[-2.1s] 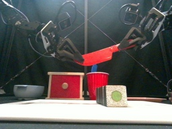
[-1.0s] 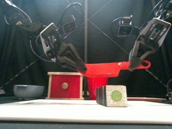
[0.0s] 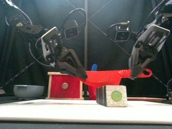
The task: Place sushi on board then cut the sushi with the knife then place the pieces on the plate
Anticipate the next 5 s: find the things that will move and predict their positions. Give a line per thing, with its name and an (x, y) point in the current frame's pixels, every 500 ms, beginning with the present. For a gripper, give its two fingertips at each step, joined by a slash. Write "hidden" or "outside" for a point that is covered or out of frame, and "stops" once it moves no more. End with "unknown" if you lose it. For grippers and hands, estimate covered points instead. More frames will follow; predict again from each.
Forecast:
red plastic knife: (111, 77) (111, 79) (111, 81) (110, 87) (108, 92) (110, 85) (114, 76) (115, 76) (115, 80) (116, 88) (116, 90)
robot's left gripper: (82, 72)/(82, 68) (82, 74)/(82, 70) (81, 75)/(81, 71) (81, 84)/(80, 81) (80, 89)/(80, 87) (83, 84)/(83, 82) (83, 71)/(83, 67) (83, 71)/(83, 66) (83, 75)/(82, 70) (82, 85)/(82, 81) (83, 87)/(82, 85)
robot's right gripper: (129, 73)/(128, 73) (128, 73)/(128, 74) (129, 76)/(128, 77) (129, 83)/(129, 84) (127, 88)/(127, 89) (126, 84)/(125, 84) (132, 71)/(131, 72) (136, 73)/(136, 74) (137, 77)/(137, 78) (140, 88)/(139, 89) (138, 91)/(138, 91)

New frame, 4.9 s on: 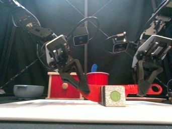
red plastic knife: (116, 92) (116, 85) (115, 77) (118, 73) (117, 75) (119, 76) (117, 76) (115, 75) stops
robot's left gripper: (83, 87)/(82, 84) (83, 87)/(82, 85) (86, 69)/(85, 65) (86, 66)/(85, 60) (86, 69)/(84, 63) (85, 71)/(84, 66) (85, 77)/(84, 72) (85, 75)/(84, 70) (86, 73)/(84, 69) stops
robot's right gripper: (140, 91)/(139, 91) (137, 89)/(137, 90) (132, 74)/(131, 74) (136, 72)/(135, 72) (136, 72)/(136, 73) (139, 74)/(138, 75) (139, 77)/(138, 78) (134, 70)/(133, 71) (133, 67)/(132, 68) (134, 67)/(133, 68) (134, 67)/(133, 68)

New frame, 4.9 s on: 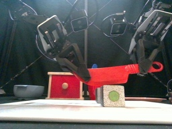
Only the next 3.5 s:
red plastic knife: (114, 74) (115, 74) (118, 79) (119, 88) (118, 92) (119, 87) (122, 65) (145, 55)
robot's left gripper: (87, 73)/(85, 69) (86, 73)/(85, 69) (86, 76)/(85, 72) (84, 83)/(83, 80) (82, 88)/(81, 85) (81, 85)/(79, 81) (86, 62)/(83, 55) (90, 54)/(88, 43)
robot's right gripper: (134, 67)/(133, 68) (136, 67)/(135, 68) (139, 75)/(138, 76) (142, 85)/(141, 86) (146, 89)/(145, 90) (145, 84)/(144, 85) (143, 61)/(142, 63) (163, 55)/(161, 56)

